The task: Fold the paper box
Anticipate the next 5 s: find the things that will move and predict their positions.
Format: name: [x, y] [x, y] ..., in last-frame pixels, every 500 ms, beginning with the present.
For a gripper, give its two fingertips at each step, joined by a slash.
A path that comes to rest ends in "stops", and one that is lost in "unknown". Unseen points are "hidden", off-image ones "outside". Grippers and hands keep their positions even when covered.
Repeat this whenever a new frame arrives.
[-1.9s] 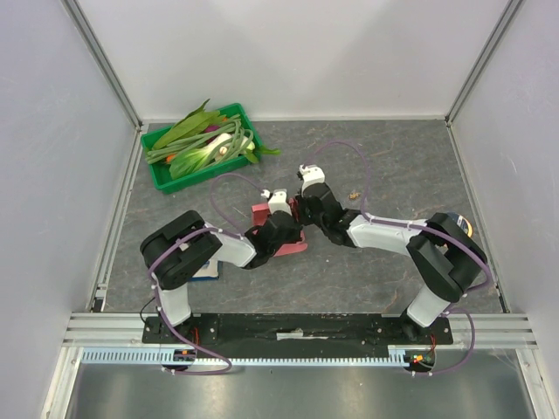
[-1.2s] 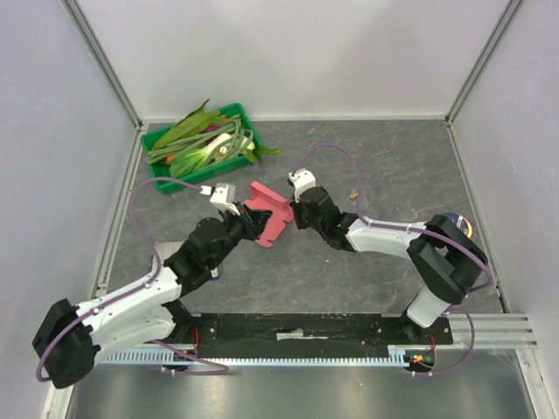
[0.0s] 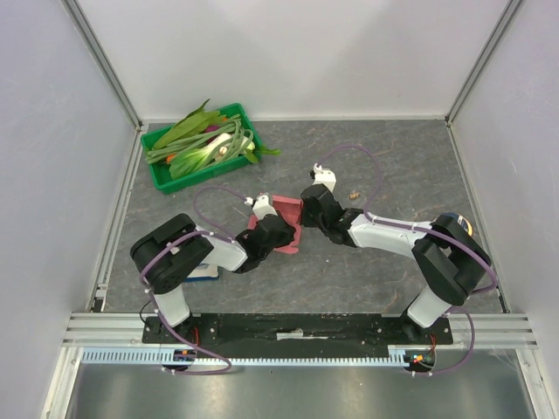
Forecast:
pink paper box: [278, 224] [278, 232] [279, 239] [278, 240] [277, 241] [277, 242] [279, 243] stops
robot's left gripper: [294, 229]/[294, 229] [297, 229]/[297, 229] [295, 239]/[296, 239] [273, 232]/[277, 233] [260, 199]/[276, 198] [267, 215]/[278, 216] [269, 218]/[276, 219] stops
robot's right gripper: [302, 213]/[302, 213] [297, 215]/[297, 215] [291, 217]/[291, 217] [290, 217]/[290, 217] [289, 217]/[289, 217] [288, 217]/[288, 217] [287, 219]/[287, 219] [287, 224]/[293, 221] [277, 226]/[281, 222] [278, 225]/[278, 224] [297, 188]/[305, 183]

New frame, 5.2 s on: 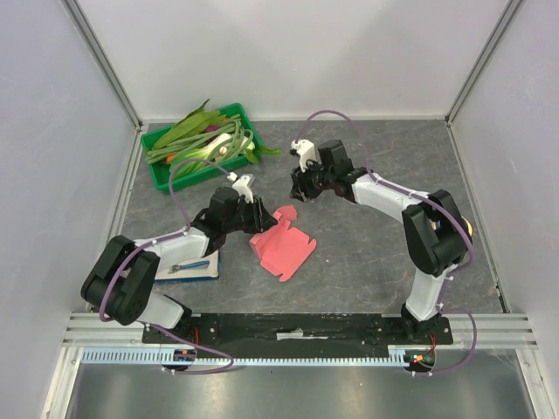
robot's left gripper: [270, 221]/[276, 221] [271, 221]/[276, 222] [271, 222]/[275, 222] [270, 221]/[275, 221] [269, 220]/[274, 220] [270, 220]/[276, 220] [261, 212]/[267, 212] [255, 211]/[255, 211] [265, 219]/[265, 219] [265, 218]/[265, 218] [271, 214]/[271, 214]
robot's right gripper: [291, 195]/[298, 189] [290, 215]/[292, 212] [285, 230]/[288, 225] [282, 226]/[285, 219] [281, 220]/[281, 219] [280, 219]/[280, 218] [274, 214]/[274, 214] [274, 215]/[274, 215] [273, 218]/[273, 218] [276, 219]/[276, 219] [278, 217]/[278, 217]

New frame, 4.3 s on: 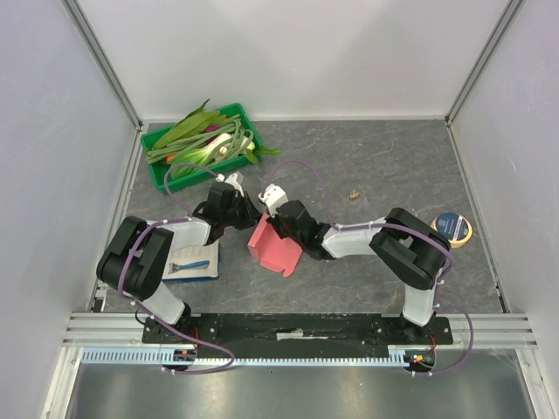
pink paper box: [277, 244] [277, 244] [278, 244] [278, 243] [280, 242] [282, 241] [286, 243] [293, 250] [294, 251] [287, 249] [287, 248]
robot's left gripper: [265, 219]/[265, 219] [268, 216]/[268, 216] [273, 214]/[273, 214] [274, 213]/[274, 213] [277, 213]/[277, 213] [279, 211]/[279, 211] [276, 212]/[277, 212] [267, 230]/[272, 229] [253, 230]/[258, 229] [246, 230]/[251, 229] [254, 242]/[260, 240]
robot's right gripper: [274, 218]/[274, 218] [277, 218]/[277, 218] [279, 217]/[279, 217] [279, 216]/[279, 216] [279, 216]/[279, 216] [279, 213]/[279, 213] [279, 212]/[279, 212] [291, 224]/[291, 224] [300, 230]/[300, 230] [298, 234]/[301, 229] [288, 218]/[301, 203]

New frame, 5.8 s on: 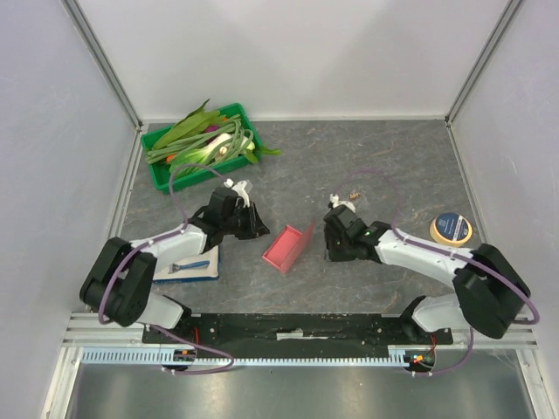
pink paper box: [287, 248] [289, 241] [291, 232] [291, 232] [291, 232] [291, 232] [291, 232] [291, 232] [293, 233] [296, 234] [298, 236]
small brown trinket: [355, 195] [355, 195] hidden hidden hidden hidden hidden hidden hidden hidden [298, 245]
robot's left gripper: [266, 232]/[268, 231] [275, 250]/[276, 250] [272, 262]/[277, 262] [264, 252]/[272, 254] [263, 260]/[270, 263] [258, 260]/[265, 263] [241, 242]/[251, 244] [235, 243]/[244, 244] [239, 239]/[248, 236] [249, 228]/[253, 226] [267, 234]/[270, 232]
robot's right gripper: [326, 256]/[334, 255] [299, 230]/[308, 231] [332, 194]/[355, 194] [345, 198]/[369, 194] [342, 202]/[356, 197] [350, 208]/[358, 206] [273, 253]/[280, 246] [283, 246]/[294, 237] [288, 242]/[309, 227] [339, 258]/[353, 253] [333, 251]/[343, 251]

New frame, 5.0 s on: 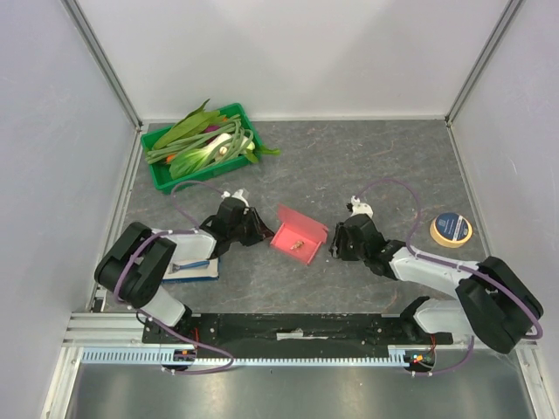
small brown trinket: [298, 245] [306, 248] [309, 250] [309, 251] [308, 252] [307, 252] [302, 248] [298, 245] [295, 241] [295, 236] hidden
robot's left gripper: [270, 236]/[273, 235] [272, 260]/[277, 258] [259, 253]/[265, 251] [259, 254]/[266, 252] [263, 251]/[272, 250] [273, 233]/[282, 235] [276, 233]/[281, 235] [278, 234]/[278, 234] [274, 220]/[274, 220] [276, 215]/[276, 215] [275, 222]/[275, 222]
robot's right gripper: [330, 249]/[340, 250] [336, 238]/[346, 240] [329, 249]/[342, 247] [326, 253]/[341, 249] [325, 240]/[346, 233] [326, 226]/[338, 218] [321, 226]/[330, 220] [323, 225]/[323, 225] [318, 223]/[318, 223] [318, 222]/[318, 222] [315, 229]/[315, 229]

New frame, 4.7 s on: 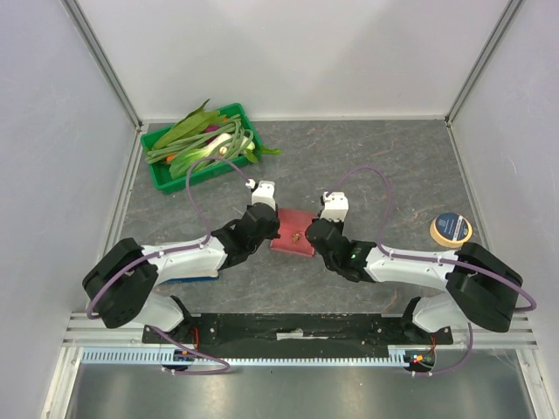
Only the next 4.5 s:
pink paper box: [294, 232] [291, 237] [288, 242] [288, 247] [290, 252] [291, 253] [289, 255] [285, 262] stops
small brown trinket: [295, 237] hidden hidden [291, 250] [292, 253] [293, 253] hidden [283, 268] [280, 273] [283, 273]
robot's left gripper: [277, 219]/[277, 219] [274, 225]/[274, 225] [272, 231]/[272, 231] [270, 237]/[270, 237] [273, 243]/[273, 243] [272, 248]/[272, 248] [270, 258]/[270, 258] [262, 262]/[269, 263] [248, 240]/[268, 243] [255, 237]/[269, 242]
robot's right gripper: [318, 224]/[318, 224] [314, 234]/[314, 234] [313, 235]/[313, 235] [311, 243]/[311, 243] [314, 247]/[314, 247] [313, 249]/[313, 249] [315, 265]/[323, 266] [316, 261]/[345, 254] [305, 273]/[325, 257] [306, 268]/[315, 261]

